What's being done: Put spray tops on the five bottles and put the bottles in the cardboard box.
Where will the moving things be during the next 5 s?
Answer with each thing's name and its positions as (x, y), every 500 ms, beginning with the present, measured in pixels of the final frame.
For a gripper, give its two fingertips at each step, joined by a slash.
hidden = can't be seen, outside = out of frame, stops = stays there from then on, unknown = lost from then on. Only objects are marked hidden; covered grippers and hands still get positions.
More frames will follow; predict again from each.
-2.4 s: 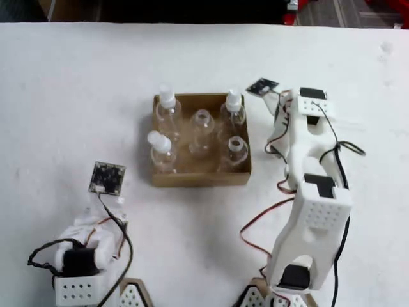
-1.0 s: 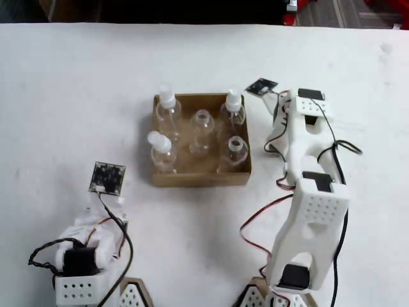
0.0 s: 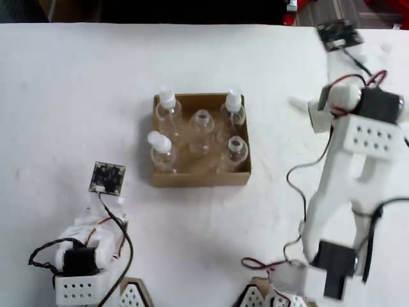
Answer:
white spray top with tube: hidden hidden hidden (288, 134) (280, 131) (273, 110) (228, 81) (221, 75) (215, 75) (213, 82) (210, 91)
right gripper: (328, 128)/(341, 124) (320, 123)/(336, 120) (292, 126)/(312, 122) (276, 124)/(299, 122) (271, 121)/(293, 124) (268, 98)/(288, 95) (222, 66)/(243, 67) (215, 58)/(235, 58) (209, 57)/(228, 57) (206, 66)/(224, 67) (203, 76)/(220, 76)

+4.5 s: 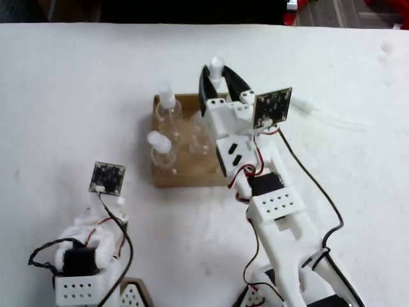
white spray top with tube: (213, 82) (210, 91) (207, 101) (208, 110) (211, 117) (214, 123) (215, 124) (214, 123) (215, 121) stops
clear plastic bottle: (201, 133) (202, 135) (203, 137) (206, 138) (208, 140) stops
right gripper: (206, 66)/(224, 67) (203, 76)/(220, 76) (200, 86)/(216, 86) (200, 96)/(215, 96) (201, 103)/(221, 98) (202, 107)/(229, 97) (204, 107)/(231, 98) (204, 107)/(224, 101) (206, 105)/(223, 103) stops

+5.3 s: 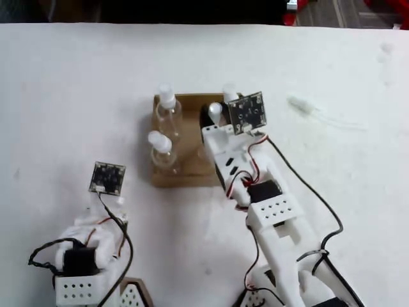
white spray top with tube: (213, 120) (215, 122) (216, 123) (217, 124) (217, 122) (215, 121) (208, 123) (205, 123) (204, 122) (202, 120) (200, 120)
clear plastic bottle: (208, 139) (208, 139) (208, 139) (208, 139) (209, 139) (208, 139) (204, 139) (204, 139) (203, 139) stops
right gripper: (205, 105)/(221, 103) (206, 107)/(225, 103) (206, 109)/(229, 103) (206, 112)/(232, 102) (207, 113)/(233, 104) (206, 115)/(230, 109) (199, 119)/(217, 115) (197, 121)/(213, 116) (196, 120)/(211, 114) (194, 117)/(209, 111) (191, 121)/(210, 112)

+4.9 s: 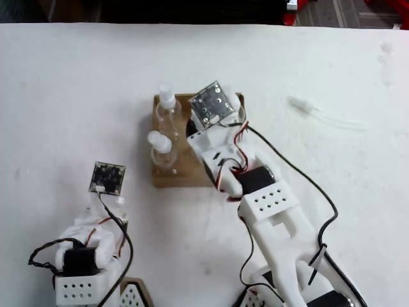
right gripper: (190, 120)/(207, 112) (194, 127)/(218, 114) (207, 130)/(233, 118) (263, 135)/(291, 129) (295, 166)/(318, 166) (295, 169)/(302, 169) (295, 169)/(302, 169) (312, 162)/(335, 163) (329, 140)/(358, 140) (325, 122)/(349, 116) (316, 117)/(337, 108)

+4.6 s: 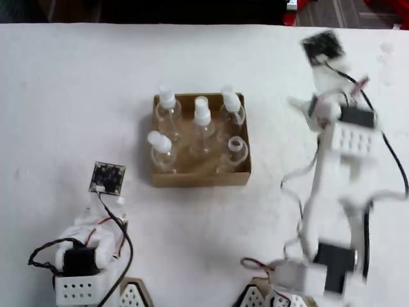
right gripper: (323, 118)/(346, 111) (314, 116)/(335, 107) (305, 115)/(324, 102) (303, 114)/(318, 99) (304, 113)/(320, 98) (297, 114)/(309, 97) (299, 116)/(310, 100) (305, 113)/(315, 98) (300, 114)/(307, 105) (300, 114)/(307, 104) (318, 101)/(327, 92)

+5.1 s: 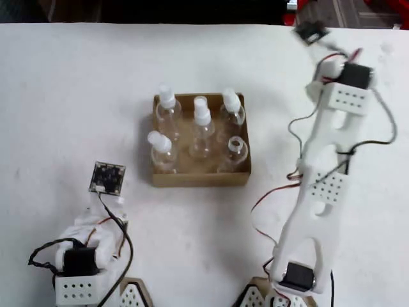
white spray top with tube: hidden hidden hidden (336, 117) (336, 128) (315, 142) (287, 131) (266, 106) (263, 104) (261, 103) (257, 101)
right gripper: (321, 98)/(330, 90) (398, 86)/(408, 82) (377, 99)/(392, 101) (337, 105)/(355, 106) (328, 114)/(349, 118) (307, 129)/(332, 134) (283, 115)/(307, 121) (262, 88)/(283, 93) (258, 85)/(280, 90) (256, 84)/(277, 88) (251, 82)/(271, 85)

